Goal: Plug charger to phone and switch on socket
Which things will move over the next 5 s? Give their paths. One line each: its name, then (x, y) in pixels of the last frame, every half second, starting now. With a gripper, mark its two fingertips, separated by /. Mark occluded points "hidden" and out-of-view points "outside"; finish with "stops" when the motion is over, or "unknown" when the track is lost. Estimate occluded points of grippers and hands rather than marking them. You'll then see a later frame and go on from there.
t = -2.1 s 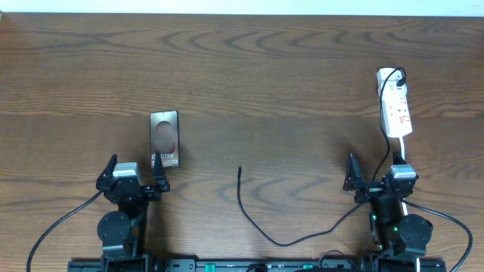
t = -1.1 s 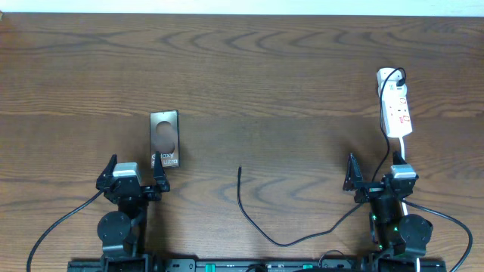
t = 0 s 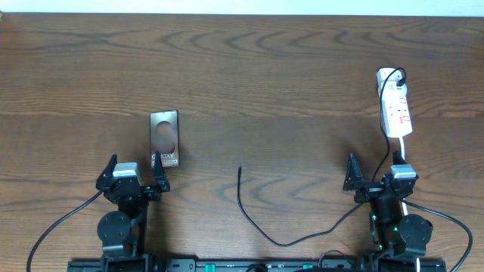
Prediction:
robot's left gripper: (117, 156)/(157, 155) (117, 156)/(157, 155) (115, 154)/(156, 152) (106, 115)/(149, 112) (145, 118)/(156, 117) (136, 120)/(174, 116) (144, 130)/(180, 127) (149, 140)/(183, 137) (150, 138)/(183, 135) (147, 138)/(181, 136) (147, 140)/(181, 138)

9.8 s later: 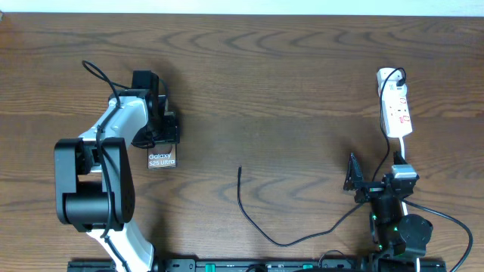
Galaxy smartphone: (162, 140) (164, 138) (166, 137) (169, 137) (174, 137) (207, 125) (223, 109) (225, 103) stops
robot's left gripper: (152, 141)/(176, 140) (153, 143)/(177, 141) (155, 138)/(179, 136) (155, 138)/(179, 136) (164, 139)/(187, 136) (205, 130)/(219, 121) (223, 115)/(226, 94) (224, 115)/(226, 88) (224, 111)/(225, 84) stops

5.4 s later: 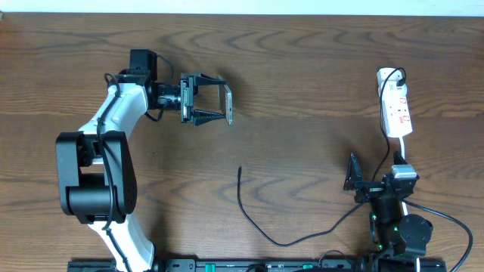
Galaxy smartphone: (225, 100) (225, 100) (225, 100) (225, 88) (224, 76) (224, 67) (223, 61) (223, 60) (222, 58) (232, 60) (245, 63)
robot's left gripper: (224, 111)/(225, 84) (224, 111)/(225, 84) (224, 111)/(225, 84) (223, 105)/(225, 80) (223, 87)/(224, 65) (223, 79)/(223, 56) (223, 71)/(222, 47) (222, 71)/(222, 46) (222, 69)/(221, 45) (237, 72)/(238, 48) (242, 73)/(244, 49)
robot's right gripper: (352, 155)/(393, 153) (352, 155)/(393, 153) (352, 155)/(393, 153) (352, 155)/(393, 153) (352, 155)/(393, 153) (354, 152)/(395, 150) (339, 156)/(378, 145) (324, 118)/(347, 99) (307, 91)/(309, 76) (257, 100)/(271, 91) (258, 98)/(277, 83)

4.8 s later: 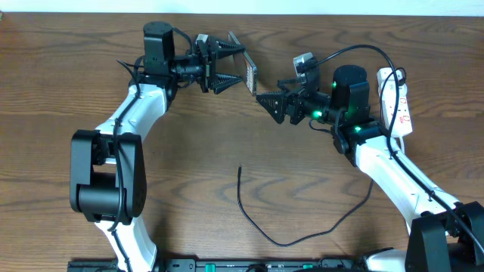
Galaxy smartphone: (243, 63) (249, 63) (267, 68) (274, 70) (271, 73) (268, 75) (269, 73) (283, 60) (267, 39) (257, 41) (256, 42)
robot's left gripper: (242, 74)/(244, 50) (249, 75)/(253, 51) (267, 83)/(272, 60) (272, 86)/(279, 63) (270, 86)/(275, 63) (267, 86)/(272, 63) (249, 82)/(252, 54) (215, 58)/(212, 33) (209, 41)/(206, 17) (227, 40)/(225, 16) (246, 40)/(246, 17)
robot's right gripper: (258, 97)/(277, 84) (250, 102)/(269, 84) (253, 98)/(272, 82) (256, 94)/(275, 80) (275, 81)/(275, 81) (275, 81)/(275, 81) (276, 78)/(276, 78) (289, 64)/(289, 64) (277, 48)/(276, 49) (266, 51)/(266, 51) (266, 50)/(266, 50)

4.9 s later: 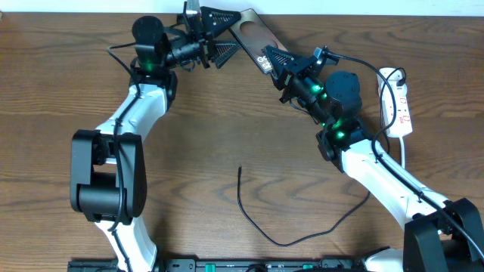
Galaxy smartphone: (257, 41) (253, 45) (253, 47) (255, 47) (255, 47) (254, 47) (212, 38) (135, 53) (135, 60) stops
robot's left gripper: (243, 41)/(243, 17) (248, 30)/(248, 23) (248, 28)/(248, 26) (248, 27)/(248, 26) (248, 28)/(248, 27) (248, 27)/(248, 26) (196, 17)/(195, 16) (126, 36)/(126, 35) (129, 40)/(128, 39) stops
robot's right gripper: (266, 50)/(266, 50) (261, 53)/(261, 54) (259, 56)/(259, 56) (258, 56)/(258, 57) (258, 57)/(258, 58) (251, 49)/(251, 73) (245, 55)/(249, 78) (230, 101)/(250, 117) (218, 145)/(254, 146) (221, 159)/(255, 164) (223, 167)/(252, 171)

